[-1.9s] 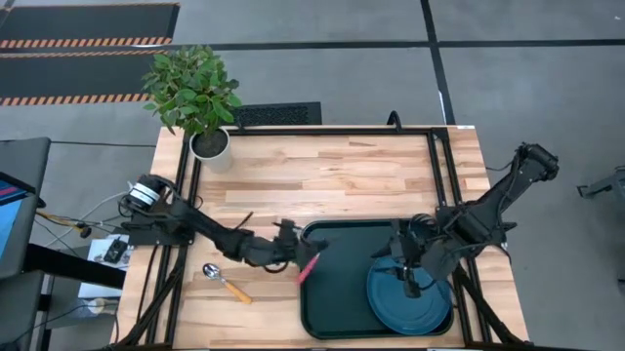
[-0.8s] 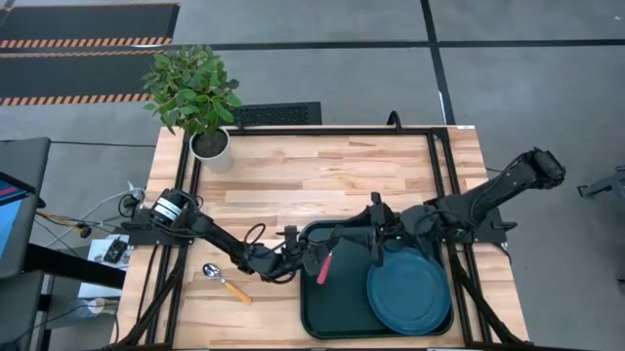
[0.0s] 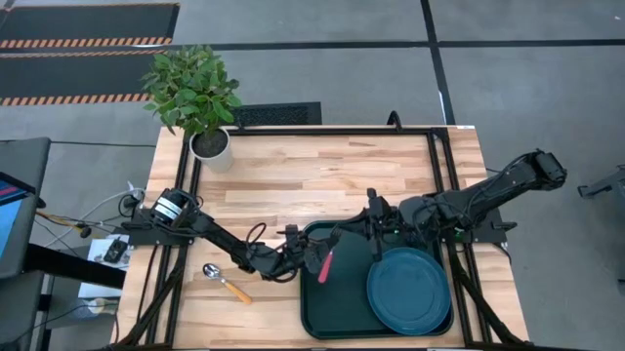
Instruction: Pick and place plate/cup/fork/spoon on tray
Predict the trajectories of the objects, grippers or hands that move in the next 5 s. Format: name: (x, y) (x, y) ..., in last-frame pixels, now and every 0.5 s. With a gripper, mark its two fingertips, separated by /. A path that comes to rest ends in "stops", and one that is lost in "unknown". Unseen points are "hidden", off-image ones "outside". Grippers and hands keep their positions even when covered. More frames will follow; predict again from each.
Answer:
fork with pink handle: (330, 254) (332, 263) (346, 268) (352, 288) (348, 294) (340, 287) stops
robot's left gripper: (339, 240)/(339, 240) (341, 250)/(343, 253) (339, 257)/(343, 263) (340, 262)/(344, 268) (329, 256)/(334, 263) (307, 241)/(313, 249) (305, 240)/(312, 248) (305, 240)/(312, 248) (305, 240)/(312, 248) (299, 242)/(307, 250) (266, 257)/(276, 262)
robot's right gripper: (339, 224)/(339, 223) (345, 228)/(345, 227) (354, 239)/(354, 239) (359, 255)/(359, 255) (346, 263)/(346, 263) (339, 256)/(339, 256) (337, 256)/(337, 255) (337, 258)/(338, 253) (338, 259)/(339, 253) (341, 254)/(342, 247) (354, 240)/(355, 233)

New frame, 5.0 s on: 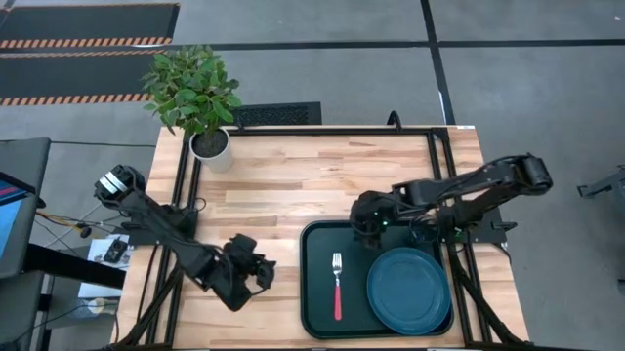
spoon with orange handle: hidden hidden (227, 283) hidden (272, 265) (295, 265) (321, 263) (349, 250) (338, 241) stops
robot's left gripper: (266, 257)/(276, 262) (242, 279)/(247, 292) (240, 285)/(241, 299) (246, 283)/(246, 284) (272, 253)/(272, 253) (294, 235)/(294, 235) (332, 262)/(332, 262) (345, 232)/(345, 233) (329, 225)/(329, 225) stops
robot's right gripper: (354, 240)/(355, 233) (357, 251)/(358, 243) (357, 253)/(357, 246) (356, 252)/(356, 245) (346, 253)/(347, 246) (339, 257)/(340, 248) (361, 290)/(361, 279) (364, 287)/(364, 274) (356, 268)/(357, 253) (349, 263)/(350, 249) (348, 258)/(348, 257)

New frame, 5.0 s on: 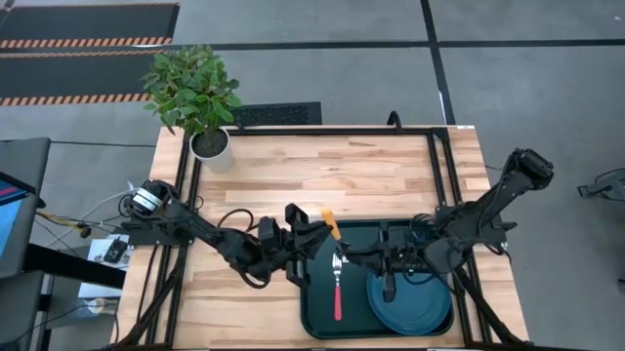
spoon with orange handle: (338, 238) (353, 225) (352, 245) (340, 286) (332, 291) (326, 287) (323, 286) stops
robot's left gripper: (333, 223)/(333, 223) (324, 223)/(332, 235) (274, 244)/(285, 257) (268, 248)/(279, 262) (268, 258)/(277, 272) (268, 258)/(278, 272) (269, 257)/(279, 272) (269, 258)/(280, 272) (275, 259)/(284, 272) (316, 264)/(324, 272) (320, 271)/(330, 278)
robot's right gripper: (348, 258)/(348, 257) (373, 242)/(373, 242) (395, 222)/(395, 221) (362, 255)/(362, 255) (340, 266)/(340, 266) (331, 257)/(331, 257) (329, 255)/(327, 253) (324, 254)/(320, 250) (356, 262)/(352, 257) (430, 255)/(426, 247) (455, 281)/(451, 273)

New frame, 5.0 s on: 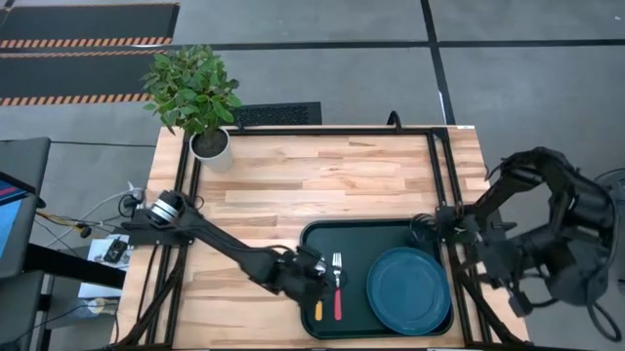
robot's left gripper: (320, 271)/(330, 278) (321, 274)/(332, 281) (316, 272)/(327, 279) (319, 273)/(325, 277) (328, 279)/(334, 284) (338, 282)/(344, 287) (318, 275)/(332, 285) (314, 274)/(330, 282) (316, 273)/(330, 280) (323, 274)/(325, 275) (327, 273)/(327, 273)
robot's right gripper: (455, 281)/(451, 273) (457, 298)/(452, 289) (457, 298)/(452, 289) (457, 297)/(452, 289) (457, 297)/(452, 289) (457, 297)/(452, 289) (457, 297)/(452, 289) (452, 297)/(448, 288) (452, 297)/(448, 288) (452, 297)/(448, 288) (442, 288)/(440, 279)

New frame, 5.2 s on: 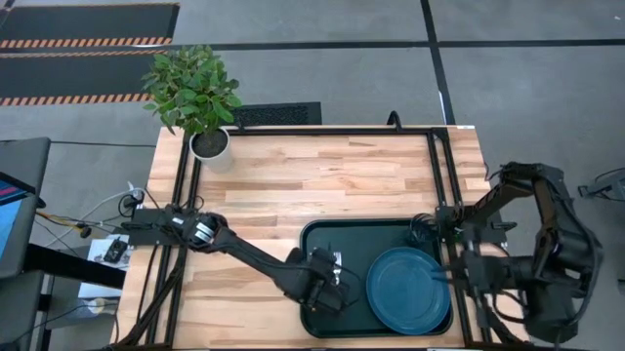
robot's left gripper: (326, 267)/(326, 267) (307, 271)/(307, 271) (315, 264)/(315, 264) (311, 271)/(311, 271) (315, 271)/(315, 271) (318, 269)/(319, 270) (314, 262)/(321, 266) (313, 269)/(320, 273) (311, 271)/(316, 273) (321, 269)/(321, 269) (338, 285)/(338, 285)
robot's right gripper: (431, 276)/(430, 267) (411, 255)/(413, 247) (395, 263)/(398, 255) (395, 263)/(398, 255) (395, 263)/(398, 255) (396, 265)/(399, 257) (392, 270)/(394, 261) (388, 275)/(390, 267) (390, 277)/(391, 268) (389, 276)/(391, 268) (402, 290)/(401, 280)

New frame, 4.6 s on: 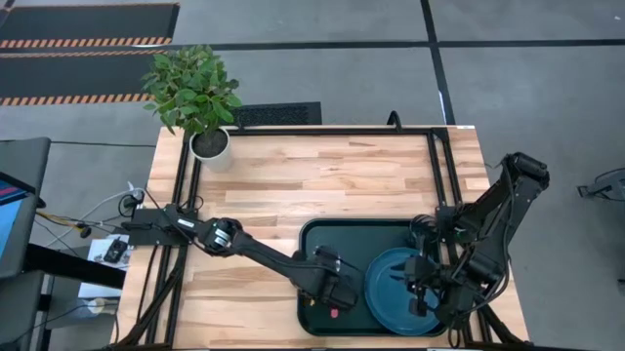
spoon with orange handle: (314, 275) hidden hidden (327, 224) (325, 213) (324, 204) (325, 206) (327, 211) (332, 235) (329, 269) (324, 278)
robot's left gripper: (326, 268)/(326, 268) (341, 293)/(341, 293) (327, 271)/(327, 271) (326, 232)/(326, 232) (330, 213)/(330, 213) (331, 203)/(331, 203) (331, 203)/(331, 203) (330, 209)/(330, 210) (321, 278)/(323, 284) (322, 321)/(322, 321) (317, 324)/(317, 324)
robot's right gripper: (389, 276)/(390, 267) (403, 295)/(401, 284) (382, 290)/(379, 267) (350, 236)/(357, 222) (347, 221)/(354, 210) (346, 209)/(353, 202) (348, 200)/(351, 197) (350, 198)/(350, 198) (356, 207)/(356, 207) (339, 255)/(338, 254) (328, 259)/(328, 259)

